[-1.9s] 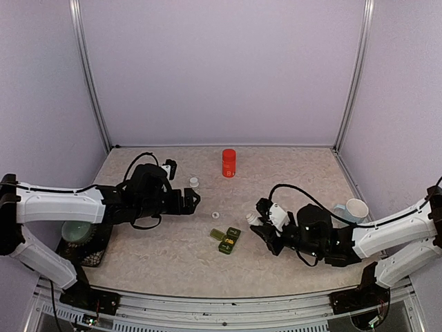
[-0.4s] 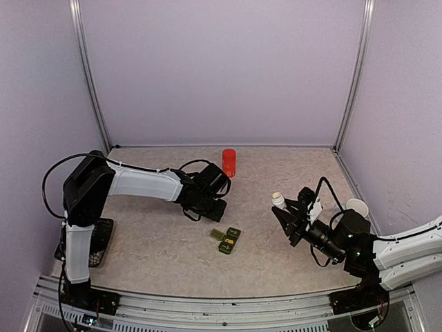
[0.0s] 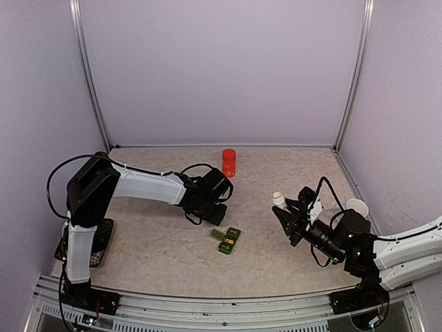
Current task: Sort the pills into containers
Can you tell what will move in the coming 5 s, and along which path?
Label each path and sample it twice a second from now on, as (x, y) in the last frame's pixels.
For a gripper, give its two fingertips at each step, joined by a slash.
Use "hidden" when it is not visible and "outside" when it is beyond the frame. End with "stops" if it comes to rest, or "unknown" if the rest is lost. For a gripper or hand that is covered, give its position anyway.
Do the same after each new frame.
white pill bottle: (280, 202) (280, 202) (279, 203) (278, 204) (280, 205) (274, 208) stops
robot's left gripper: (210, 215)/(221, 219) (211, 214)/(220, 218) (212, 214)/(220, 217) (214, 214)/(219, 217) (232, 188)/(238, 190) (254, 188)/(260, 190) (263, 196)/(269, 198) (264, 198)/(270, 200) (265, 200)/(271, 202) (267, 201)/(272, 206) (269, 200)/(277, 211)
robot's right gripper: (274, 207)/(281, 200) (274, 207)/(282, 200) (274, 208)/(281, 201) (273, 209)/(281, 202) (276, 210)/(284, 202) (269, 214)/(275, 206) (266, 212)/(272, 204) (265, 212)/(270, 204) (266, 212)/(271, 204) (266, 217)/(270, 209) (266, 216)/(270, 207)

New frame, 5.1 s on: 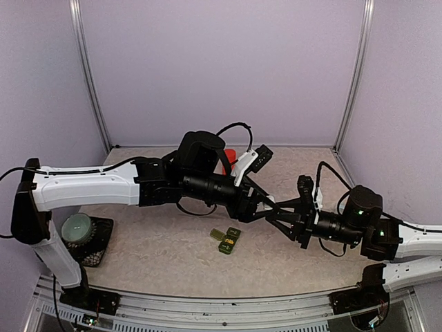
white pill bottle: (271, 207) (274, 201) (274, 200) (275, 201) (279, 196) (278, 194) (275, 198) (274, 199) (273, 200) (273, 205) (275, 204)
small white bottle cap: (269, 199) (272, 193) (272, 192) (272, 193) (276, 188) (275, 186) (271, 189) (270, 190) (270, 192) (271, 197) (273, 196)
robot's left gripper: (268, 199)/(278, 211) (269, 199)/(280, 214) (271, 186)/(285, 198) (265, 189)/(278, 198) (257, 191)/(269, 200) (257, 189)/(269, 200) (265, 186)/(273, 195) (265, 189)/(274, 199) (267, 191)/(272, 196) (266, 197)/(270, 201) (271, 199)/(278, 205)
robot's right gripper: (267, 215)/(271, 207) (270, 209)/(274, 201) (268, 210)/(272, 202) (270, 210)/(274, 203) (274, 205)/(278, 197) (272, 204)/(276, 196) (269, 206)/(273, 199) (269, 207)/(273, 199) (269, 207)/(273, 200) (266, 213)/(270, 206) (273, 209)/(276, 202)

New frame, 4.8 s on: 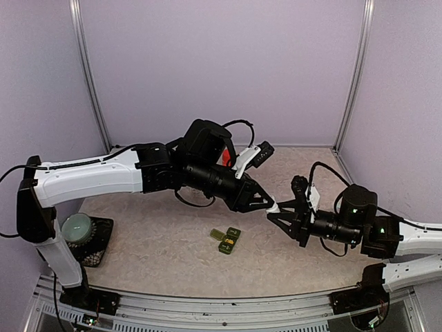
white pill bottle: (273, 207) (277, 199) (277, 197) (276, 197) (277, 198) (284, 194) (310, 189) (325, 191) stops
small white bottle cap: (271, 200) (275, 191) (275, 189) (275, 190) (266, 214) (275, 246) (300, 262) (303, 263) hidden hidden hidden
robot's left gripper: (267, 200)/(272, 205) (272, 195)/(281, 204) (268, 191)/(281, 202) (271, 190)/(284, 200) (267, 192)/(279, 201) (252, 189)/(264, 197) (239, 209)/(260, 227) (276, 242)/(294, 263) (293, 250)/(309, 268) (296, 254)/(307, 267) (299, 258)/(303, 263)
robot's right gripper: (269, 215)/(272, 208) (272, 208)/(276, 200) (273, 205)/(277, 198) (272, 205)/(275, 198) (272, 207)/(276, 200) (279, 203)/(283, 195) (307, 195)/(312, 189) (322, 197)/(329, 193) (326, 194)/(333, 191) stops

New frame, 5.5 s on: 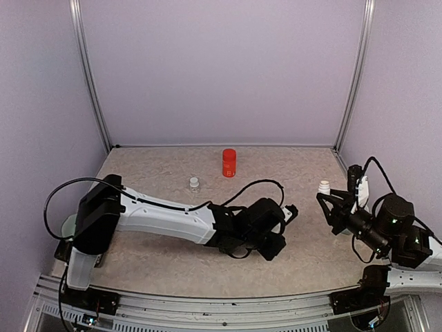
white pill bottle: (324, 190) (293, 212) (281, 215) (281, 215) (281, 215) (281, 216) (280, 218) (279, 217) (279, 215) stops
small white bottle cap: hidden hidden hidden (211, 234) (209, 238) (204, 242) (201, 238) (202, 240) hidden hidden hidden
robot's left gripper: (278, 240)/(282, 245) (240, 204)/(246, 206) (217, 220)/(223, 221) (207, 229)/(214, 230) (201, 223)/(211, 222) (203, 230)/(214, 231) (194, 228)/(207, 231) (193, 228)/(207, 233) (198, 229)/(211, 235) (197, 237)/(210, 244) (197, 236)/(208, 242)
robot's right gripper: (318, 195)/(325, 192) (286, 220)/(292, 215) (275, 222)/(281, 216) (276, 219)/(282, 213) (277, 221)/(283, 215) (276, 223)/(282, 217) (275, 225)/(281, 219) (274, 224)/(280, 217) (274, 222)/(280, 215) stops

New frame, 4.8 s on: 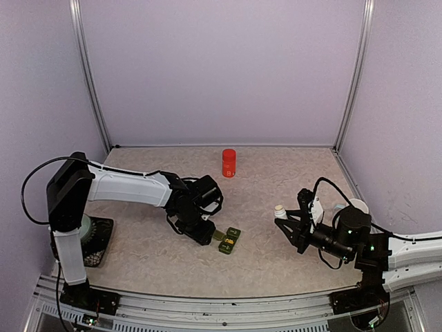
white pill bottle: (280, 213) (280, 213) (280, 213) (270, 217) (256, 212) (254, 199) (258, 194) (260, 193) (263, 190) (267, 187) (267, 185)
small white bottle cap: hidden hidden hidden hidden (238, 172) (254, 178) (259, 183) (261, 182) (263, 181) (265, 180) (239, 222)
robot's left gripper: (196, 236)/(209, 243) (198, 237)/(206, 241) (199, 237)/(205, 241) (211, 203)/(217, 204) (236, 171)/(242, 170) (256, 179)/(262, 178) (257, 180)/(263, 179) (258, 181)/(264, 180) (260, 180)/(267, 179) (264, 186)/(271, 187) (255, 189)/(264, 189)
robot's right gripper: (276, 220)/(282, 214) (276, 220)/(282, 214) (276, 220)/(282, 214) (268, 229)/(273, 222) (250, 220)/(254, 213) (247, 207)/(252, 200) (253, 201)/(258, 193) (256, 198)/(262, 191) (260, 195)/(265, 188) stops

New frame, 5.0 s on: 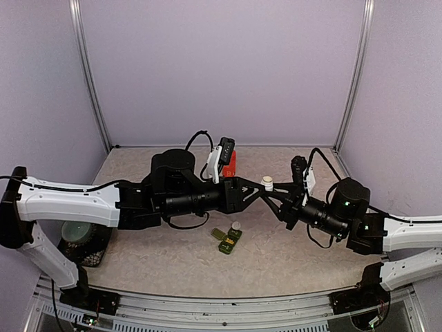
white pill bottle: (267, 185) (277, 202) (271, 211) (265, 219) (263, 221) (258, 217) hidden hidden hidden (256, 216) (256, 216)
small white bottle cap: (236, 225) (225, 223) (215, 227) (205, 232) (196, 238) (198, 237) (205, 233) (207, 231) (203, 234) (200, 237) hidden
robot's left gripper: (254, 188)/(264, 189) (208, 171)/(231, 171) (238, 207)/(260, 222) (252, 206)/(273, 221) (259, 218)/(266, 223) (256, 214)/(261, 218) (243, 211)/(248, 214) (249, 214)/(257, 219) (242, 208)/(260, 219) (199, 197)/(225, 206) (193, 223)/(211, 231)
robot's right gripper: (261, 193)/(267, 187) (272, 208)/(278, 201) (266, 228)/(271, 221) (260, 227)/(265, 219) (260, 227)/(265, 220) (256, 232)/(270, 214) (268, 225)/(289, 206) (275, 226)/(296, 210) (272, 231)/(294, 214) (264, 237)/(283, 218) (259, 237)/(276, 216)

